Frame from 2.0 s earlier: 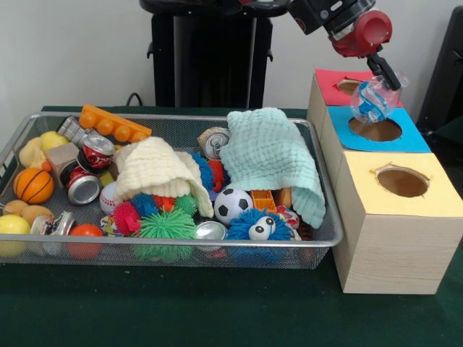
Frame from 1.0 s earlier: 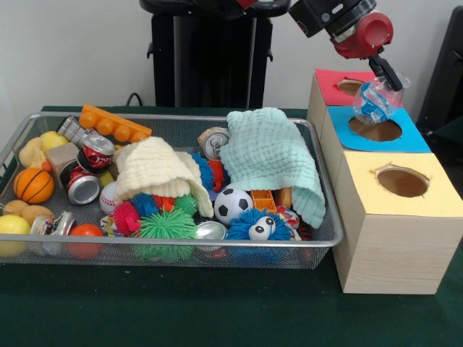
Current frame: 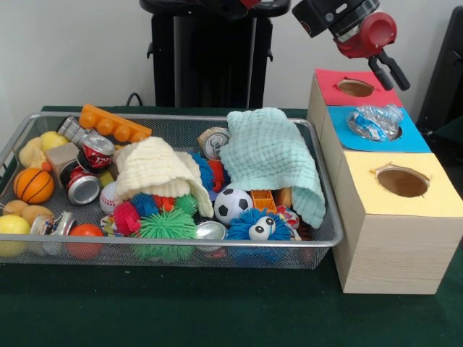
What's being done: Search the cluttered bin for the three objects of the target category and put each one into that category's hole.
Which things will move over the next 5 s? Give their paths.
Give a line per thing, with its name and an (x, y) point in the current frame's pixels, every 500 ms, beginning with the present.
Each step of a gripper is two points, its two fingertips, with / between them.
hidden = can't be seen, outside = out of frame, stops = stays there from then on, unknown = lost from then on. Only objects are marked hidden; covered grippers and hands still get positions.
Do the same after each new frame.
gripper: (395, 84)/(408, 83) (396, 84)/(409, 83) (392, 87)/(405, 87) (389, 84)/(403, 83) (383, 67)/(397, 63) (368, 60)/(385, 61) (347, 64)/(361, 67) (324, 68)/(324, 68) (293, 72)/(293, 72) (290, 80)/(290, 80) (325, 62)/(325, 62)

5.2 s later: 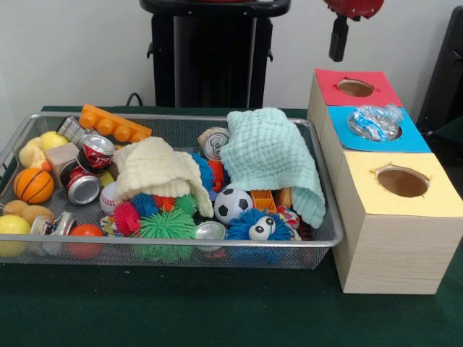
gripper: (339, 58)/(339, 58) (353, 60)/(353, 60) (385, 62)/(385, 62) (401, 74)/(401, 74) (386, 86)/(386, 86) (377, 92)/(377, 92) (378, 100)/(378, 100) (385, 105)/(385, 105) (382, 111)/(382, 111) (375, 116)/(375, 116) (371, 123)/(371, 123)

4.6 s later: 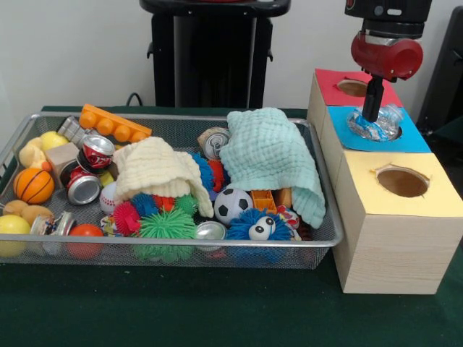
gripper: (373, 118)/(373, 118) (371, 126)/(371, 126) (375, 128)/(375, 128) (382, 123)/(382, 123) (389, 122)/(389, 122) (386, 126)/(386, 126) (386, 128)/(386, 128) (387, 131)/(387, 131) (388, 135)/(388, 135) (382, 141)/(382, 141) (388, 136)/(388, 136)

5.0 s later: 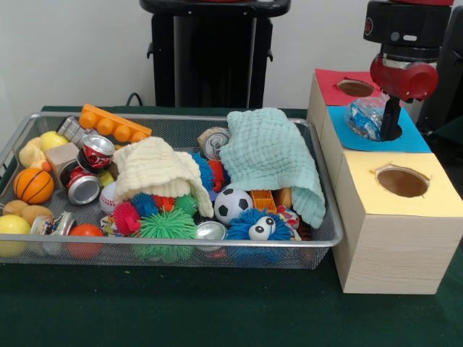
gripper: (389, 136)/(389, 136) (402, 128)/(402, 128) (403, 126)/(403, 126) (395, 124)/(395, 124) (394, 118)/(394, 118) (391, 117)/(391, 117) (383, 120)/(383, 120) (384, 123)/(384, 123) (384, 138)/(384, 138) (381, 140)/(381, 140) (381, 141)/(381, 141)

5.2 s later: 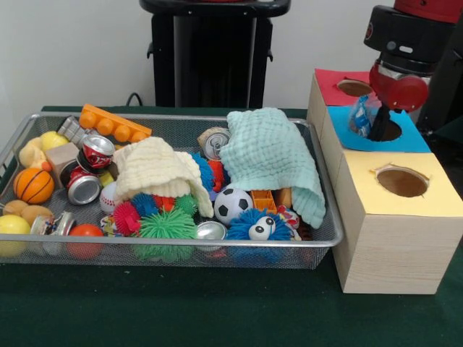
crushed clear plastic bottle with blue label: (370, 114) (367, 110) (364, 104) (368, 109) (368, 110) (368, 112) (370, 117) (373, 120) (373, 118) (376, 107) (378, 105)
gripper: (378, 141)/(378, 141) (366, 134)/(366, 134) (364, 126)/(364, 126) (370, 131)/(370, 131) (374, 130)/(374, 130) (378, 127)/(378, 127) (383, 117)/(383, 117) (385, 113)/(385, 113) (381, 111)/(381, 111) (378, 102)/(378, 102) (380, 100)/(380, 100)

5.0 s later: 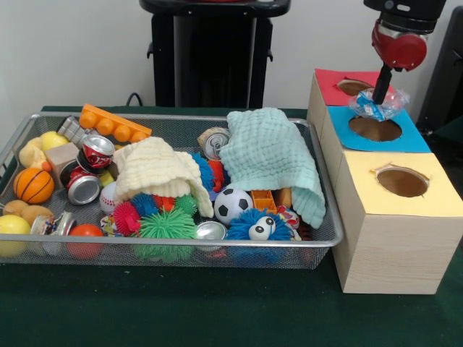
crushed clear plastic bottle with blue label: (378, 105) (378, 112) (380, 117) (381, 119) (381, 119) (381, 118) (381, 118) (381, 118) (381, 117) (383, 111) (387, 106)
gripper: (380, 100)/(380, 100) (379, 109)/(379, 109) (371, 131)/(371, 131) (357, 144)/(357, 144) (358, 141)/(358, 141) (367, 117)/(367, 117) (379, 106)/(379, 106) (381, 108)/(381, 108) (377, 105)/(377, 105) (379, 101)/(379, 101) (387, 96)/(387, 96)

